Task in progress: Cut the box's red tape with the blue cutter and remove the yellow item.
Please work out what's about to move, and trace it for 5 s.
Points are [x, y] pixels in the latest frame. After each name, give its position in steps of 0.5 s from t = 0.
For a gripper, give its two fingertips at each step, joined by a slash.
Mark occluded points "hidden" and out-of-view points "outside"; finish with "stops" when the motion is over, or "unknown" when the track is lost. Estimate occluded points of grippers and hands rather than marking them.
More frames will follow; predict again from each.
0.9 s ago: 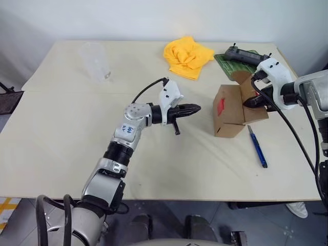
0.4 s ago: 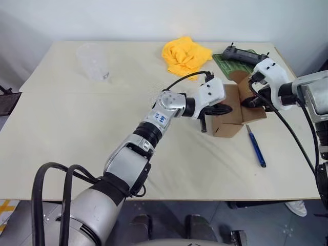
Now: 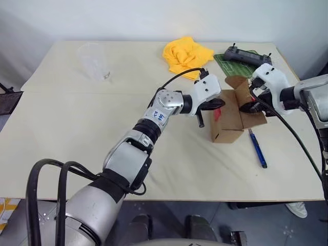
brown cardboard box with red tape: [236, 112] [227, 129] [227, 131] [227, 131] [231, 134] [231, 138] [226, 139] [222, 138] [217, 137] stops
yellow plush toy: hidden hidden hidden hidden hidden [207, 141] [204, 142] [200, 144] [196, 146] stops
left gripper: [224, 102]/[225, 104] [228, 112]/[229, 114] [229, 131]/[230, 133] [221, 129]/[222, 131] [216, 130]/[216, 132] [200, 134]/[200, 136] [178, 132]/[179, 139] [157, 127]/[161, 141] [136, 122]/[142, 143] [130, 118]/[136, 139] [179, 124]/[180, 146]
right gripper: [239, 108]/[239, 110] [230, 124]/[230, 126] [229, 126]/[229, 127] [229, 127]/[229, 129] [242, 130]/[241, 131] [251, 136]/[251, 138] [256, 131]/[253, 137] [264, 119]/[256, 131] [271, 106]/[258, 124] [257, 115]/[252, 146] [256, 128]/[249, 161]

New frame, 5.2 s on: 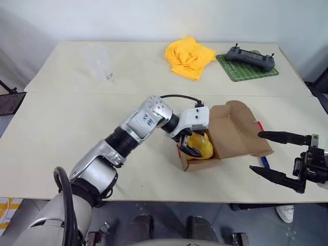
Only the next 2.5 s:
yellow plush toy: [196, 146] [203, 122] [209, 99] [117, 121] [106, 135] [114, 139]
left gripper: [204, 135]/[202, 156] [205, 111]/[206, 125] [207, 87]/[210, 94] [113, 115]/[117, 118] [100, 122]/[110, 134] [54, 143]/[70, 156]
right gripper: [257, 134]/[249, 167] [255, 131]/[244, 161] [253, 127]/[239, 156] [216, 125]/[210, 156] [206, 122]/[201, 154] [221, 128]/[217, 157]

